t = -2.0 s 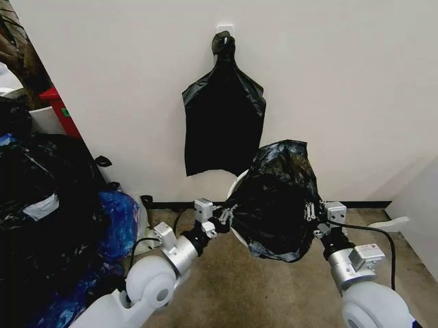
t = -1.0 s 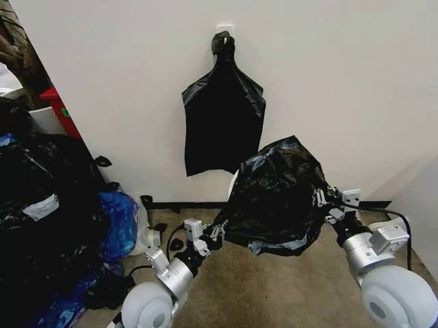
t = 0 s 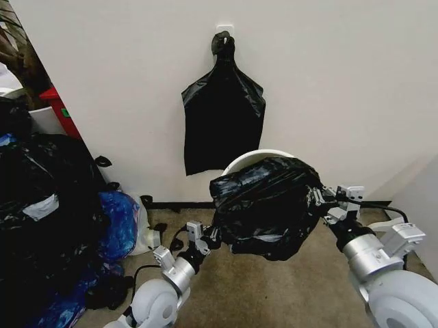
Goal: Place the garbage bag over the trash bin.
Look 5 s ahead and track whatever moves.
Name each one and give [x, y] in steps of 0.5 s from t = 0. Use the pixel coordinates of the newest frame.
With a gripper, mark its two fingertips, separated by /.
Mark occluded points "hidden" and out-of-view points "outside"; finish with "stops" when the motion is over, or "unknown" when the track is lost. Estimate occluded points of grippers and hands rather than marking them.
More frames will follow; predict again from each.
black garbage bag: [266, 207] [268, 205] [271, 207] [269, 215] [267, 222] [266, 224] [264, 222] [263, 220] [261, 217] [260, 216] [267, 204]
white trash bin: [268, 198] [271, 195] [273, 195] [271, 200] [268, 206] [267, 210] [267, 213] [268, 216] [267, 214] [264, 211] [266, 205]
robot's left gripper: [227, 216]/[227, 216] [221, 218]/[224, 219] [205, 213]/[221, 219] [221, 205]/[245, 228] [229, 193]/[252, 218] [239, 196]/[252, 211] [246, 204]/[247, 204] [234, 181]/[234, 181] [224, 181]/[224, 181] [217, 192]/[217, 192] [221, 196]/[221, 196]
robot's right gripper: [305, 175]/[304, 175] [308, 169]/[306, 169] [323, 168]/[322, 169] [312, 173]/[311, 174] [298, 178]/[296, 179] [298, 178]/[296, 178] [293, 183]/[291, 184] [286, 195]/[284, 196] [283, 196]/[282, 198] [289, 187]/[288, 188] [294, 161]/[293, 162]

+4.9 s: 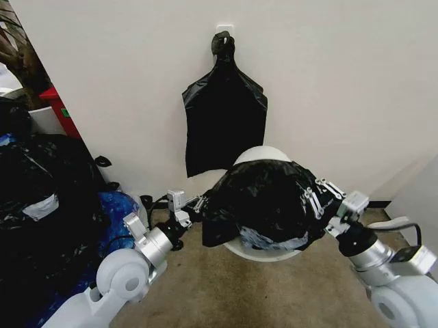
black garbage bag: [265, 205] [273, 200] [281, 195] [289, 190] [286, 192] [283, 194] [279, 195] [282, 191] [286, 186] [287, 183] [287, 182]
white trash bin: [264, 206] [272, 203] [279, 200] [287, 197] [284, 198] [282, 199] [279, 200] [282, 193] [284, 187] [286, 182] [286, 181]
robot's left gripper: [220, 196]/[220, 196] [223, 190]/[224, 191] [206, 177]/[218, 178] [199, 178]/[221, 180] [235, 208]/[253, 199] [254, 216]/[270, 203] [261, 215]/[266, 211] [260, 225]/[260, 225] [265, 233]/[265, 233] [264, 232]/[264, 232] [259, 232]/[260, 232]
robot's right gripper: [296, 166]/[295, 167] [287, 162]/[286, 163] [301, 166]/[300, 167] [325, 170]/[324, 171] [324, 174]/[323, 174] [317, 174]/[316, 174] [313, 173]/[312, 173] [326, 169]/[325, 169] [331, 159]/[329, 159] [331, 154]/[330, 154] [328, 163]/[327, 162]

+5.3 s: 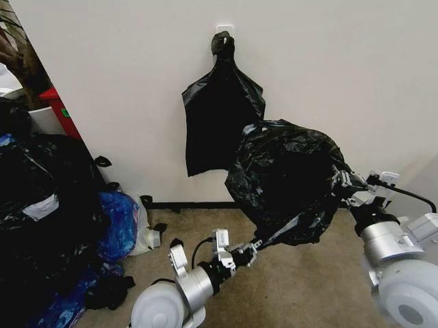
black garbage bag: [287, 181] [284, 186] [282, 186] [284, 186] [286, 187] [287, 193] [287, 200] [287, 204] [286, 204] [285, 204] [281, 206]
white trash bin: [286, 180] [282, 182] [279, 181] [278, 180] [280, 177] [279, 184] [278, 193] [276, 198] [275, 199] stops
robot's left gripper: [266, 236]/[266, 236] [270, 247]/[270, 247] [258, 241]/[258, 241] [247, 237]/[251, 238] [217, 227]/[233, 234] [219, 226]/[239, 245] [238, 206]/[258, 222] [238, 194]/[253, 200] [250, 196]/[263, 203] [253, 197]/[259, 200] [241, 183]/[241, 183]
robot's right gripper: [335, 158]/[334, 157] [328, 166]/[327, 166] [324, 165]/[323, 165] [324, 161]/[323, 161] [321, 151]/[320, 151] [332, 155]/[330, 155] [314, 169]/[313, 169] [306, 168]/[304, 169] stops

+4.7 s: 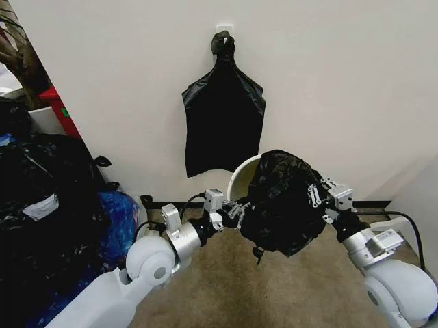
black garbage bag: [284, 204] [279, 207] [277, 211] [275, 215] [272, 219] [269, 223] [269, 220] [271, 212] [282, 205] [283, 218] [272, 226]
white trash bin: [274, 199] [274, 203] [275, 206] [274, 210] [272, 214] [270, 218] [271, 214] [272, 206] [283, 200] [284, 214] [273, 222]
robot's left gripper: [253, 197]/[254, 197] [236, 182]/[236, 182] [232, 185]/[232, 185] [234, 183]/[234, 183] [224, 179]/[224, 179] [215, 176]/[215, 176] [213, 183]/[213, 183] [215, 192]/[215, 192] [210, 191]/[219, 192] [216, 191]/[238, 202] [217, 191]/[241, 208]
robot's right gripper: [304, 168]/[303, 169] [308, 169]/[307, 170] [301, 170]/[299, 171] [310, 170]/[309, 171] [312, 170]/[311, 171] [300, 177]/[299, 177] [289, 187]/[288, 188] [296, 168]/[295, 169] [316, 165]/[315, 165] [309, 182]/[308, 183] [292, 186]/[291, 187]

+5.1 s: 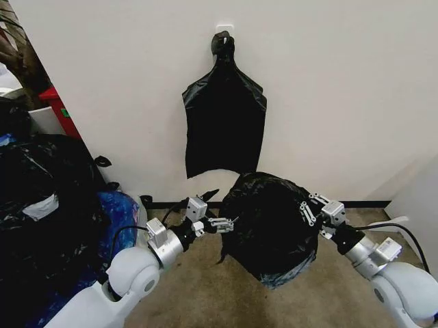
black garbage bag: [270, 228] [265, 229] [267, 229] [265, 240] [260, 237] [255, 232] [256, 233] [262, 238] [272, 243] [276, 242] [251, 218]
white trash bin: [270, 223] [267, 223] [268, 224] [265, 234] [260, 232] [255, 227] [257, 229] [263, 234] [272, 239] [276, 238] [251, 216]
robot's left gripper: [217, 192]/[241, 208] [224, 201]/[239, 211] [232, 207]/[235, 209] [232, 207]/[234, 208] [223, 197]/[225, 198] [219, 193]/[220, 194] [226, 197]/[227, 198] [230, 196]/[231, 198] [238, 196]/[239, 198] [234, 188]/[235, 188] [210, 191]/[211, 191]
robot's right gripper: [291, 187]/[290, 187] [284, 186]/[283, 187] [282, 186]/[281, 188] [294, 175]/[277, 188] [302, 176]/[275, 197] [304, 175]/[276, 197] [303, 167]/[282, 170] [303, 191]/[283, 186] [318, 194]/[299, 191] [326, 194]/[310, 192] [311, 200]/[297, 188]

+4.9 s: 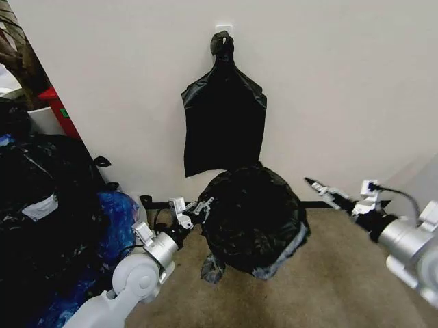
black garbage bag: [253, 221] [243, 206] [241, 200] [248, 200] [249, 207] [239, 220] [244, 225] [251, 228] [256, 229] [263, 231] [273, 234]
white trash bin: [253, 219] [244, 204] [242, 198] [248, 198] [249, 206] [241, 219] [245, 224] [252, 228] [258, 229] [265, 231] [275, 234]
robot's left gripper: [212, 191]/[213, 191] [204, 185]/[205, 185] [204, 181]/[205, 181] [209, 182]/[210, 181] [208, 185]/[209, 185] [205, 194]/[207, 194] [220, 201]/[221, 201] [223, 198]/[225, 199] [226, 195]/[227, 196] [231, 199]/[232, 200] [240, 201]/[242, 202]
robot's right gripper: [319, 190]/[305, 180] [296, 224]/[284, 207] [297, 233]/[284, 217] [301, 248]/[287, 236] [310, 244]/[289, 242] [329, 192]/[302, 196] [255, 207]/[238, 203] [242, 223]/[239, 222] [250, 219]/[249, 219] [257, 216]/[256, 216] [267, 216]/[266, 216]

